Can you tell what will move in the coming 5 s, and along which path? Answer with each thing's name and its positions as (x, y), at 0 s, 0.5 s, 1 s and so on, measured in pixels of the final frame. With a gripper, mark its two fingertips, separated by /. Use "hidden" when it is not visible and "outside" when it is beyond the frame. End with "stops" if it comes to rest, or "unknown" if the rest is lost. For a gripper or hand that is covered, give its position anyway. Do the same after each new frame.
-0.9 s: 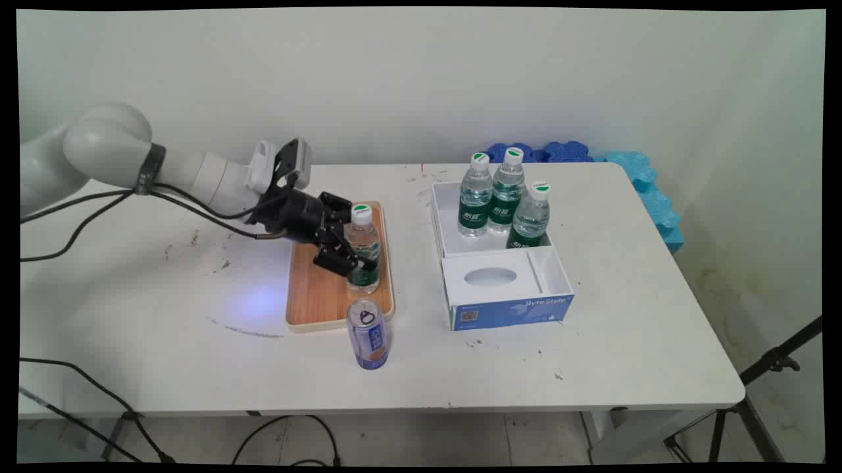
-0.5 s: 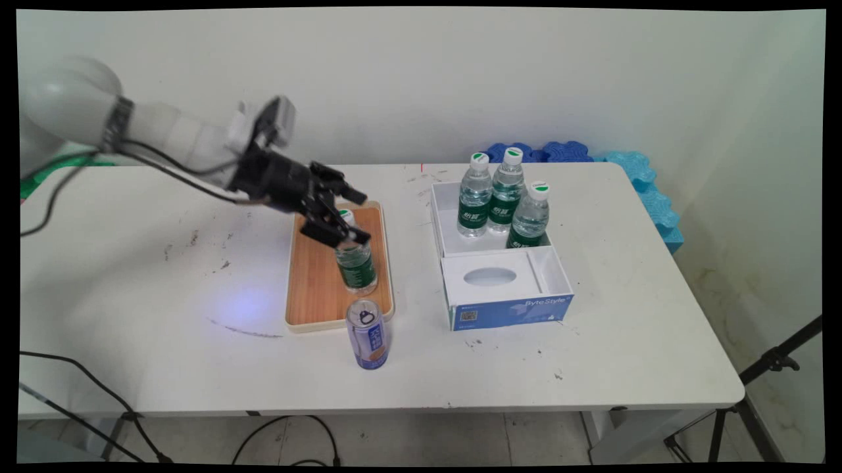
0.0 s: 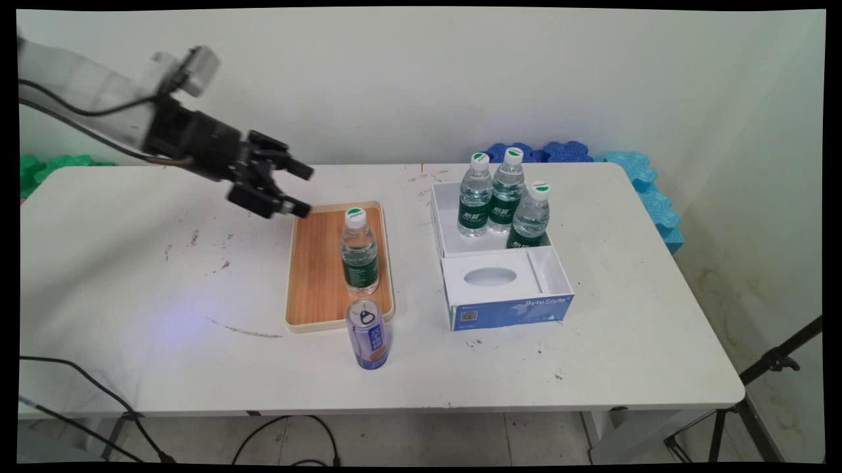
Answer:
green-labelled water bottle: (475, 196) (475, 196) (475, 196) (475, 196) (475, 196) (475, 196) (475, 196) (475, 194) (475, 189) (475, 183) (443, 168)
black robot gripper: (308, 212)/(311, 173) (261, 204)/(266, 170) (294, 170)/(291, 139) (335, 151)/(325, 122) (380, 167)/(369, 138) (425, 183)/(413, 155) (459, 199)/(449, 170) (472, 206)/(465, 178) (473, 196)/(467, 173) (474, 187)/(469, 169) (442, 171)/(438, 153)

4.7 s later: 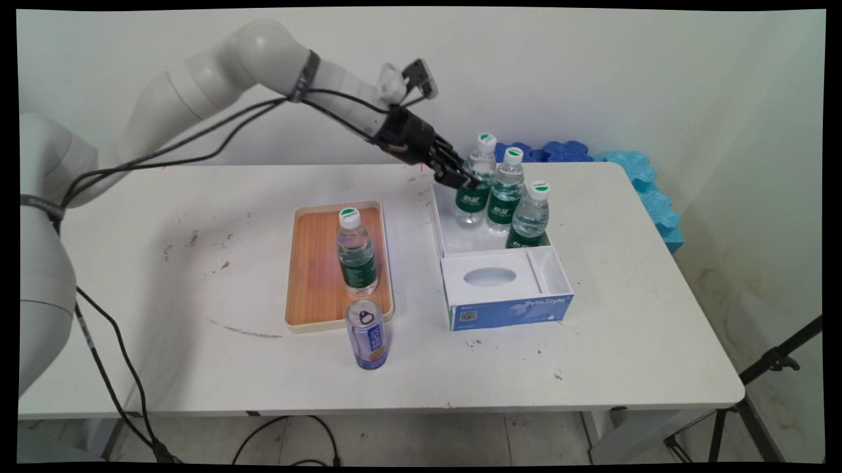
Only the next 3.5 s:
green-labelled water bottle: (475, 181) (428, 161) (380, 141) (320, 170) (307, 202) (308, 224) (314, 237) (320, 251)
black robot gripper: (475, 184)/(470, 167) (426, 164)/(422, 147) (376, 145)/(374, 126) (317, 177)/(317, 157) (304, 209)/(305, 189) (304, 231)/(305, 211) (310, 247)/(310, 226) (316, 262)/(316, 240)

